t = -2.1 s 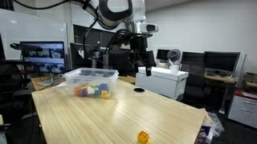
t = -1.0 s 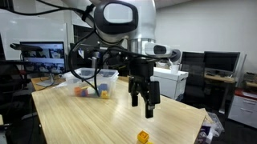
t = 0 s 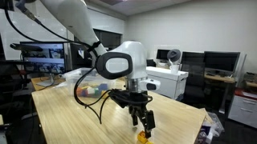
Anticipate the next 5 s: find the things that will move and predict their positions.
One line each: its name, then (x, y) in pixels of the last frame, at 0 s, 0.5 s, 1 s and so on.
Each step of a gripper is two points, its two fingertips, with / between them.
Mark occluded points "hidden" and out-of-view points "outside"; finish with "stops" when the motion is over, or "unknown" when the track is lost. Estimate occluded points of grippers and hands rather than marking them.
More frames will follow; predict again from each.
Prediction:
gripper: (148, 137)/(136, 126) (153, 135)/(144, 126) (157, 139)/(146, 127) outside/(144, 133) outside/(142, 133) outside/(135, 133) (140, 142)/(136, 137) (139, 141)/(137, 139) (142, 142)/(134, 136) (145, 140)/(132, 129) (146, 138)/(133, 127)

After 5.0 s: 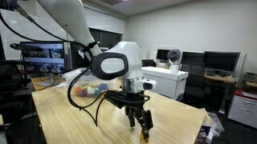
yellow-orange toy brick: (144, 136) (144, 135) (127, 142) (122, 142) (122, 142) (122, 142) (122, 142) (122, 142) hidden hidden hidden
gripper: (146, 138)/(133, 127) (151, 140)/(138, 129) (150, 136)/(145, 131) (152, 119)/(152, 118) (154, 137)/(147, 130) (148, 142)/(136, 130) (144, 141)/(130, 129) outside/(121, 132) outside/(113, 136) outside/(108, 138) outside/(110, 136)

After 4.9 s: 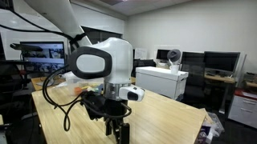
yellow-orange toy brick: hidden (122, 142) (124, 136) (126, 121) (122, 80) (102, 69) (92, 68) (94, 81) (95, 86) stops
gripper: outside/(109, 136) outside/(115, 137) outside/(121, 141) (133, 128)/(128, 123) (128, 80)/(124, 79) (105, 65)/(102, 64) (95, 71)/(91, 70) (98, 72)/(92, 71) (113, 66)/(104, 65) (138, 77)/(129, 75) (153, 97)/(142, 93)

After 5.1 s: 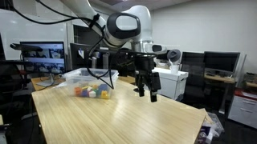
gripper: (154, 101)/(143, 97) (156, 113)/(144, 106) (156, 113)/(144, 106) (153, 127)/(143, 116) outside/(134, 129) outside/(134, 127) (142, 141)/(140, 123) outside/(152, 129) outside/(159, 124) outside/(154, 134) outside/(149, 140)

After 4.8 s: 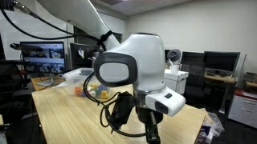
yellow toy brick: hidden hidden hidden (143, 123) (135, 108) (118, 79) (103, 67) (97, 69) (96, 79) (96, 88) (96, 88)
gripper: outside/(150, 136) outside/(150, 142) outside outside (141, 100)/(138, 95) (124, 73)/(121, 70) (107, 72)/(104, 69) (101, 73)/(98, 70) (107, 72)/(101, 67) (122, 78)/(116, 70) (132, 101)/(127, 90)

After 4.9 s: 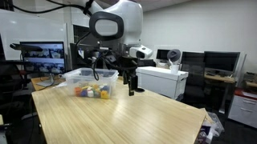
green toy car: hidden hidden hidden hidden hidden hidden hidden hidden hidden (132, 141) (128, 126)
gripper: (131, 95)/(126, 85) (137, 112)/(132, 98) (143, 128)/(138, 108) (144, 140)/(139, 116) outside/(140, 125) outside/(135, 137) outside outside outside/(133, 137) (133, 140)/(132, 121) (129, 122)/(128, 107)

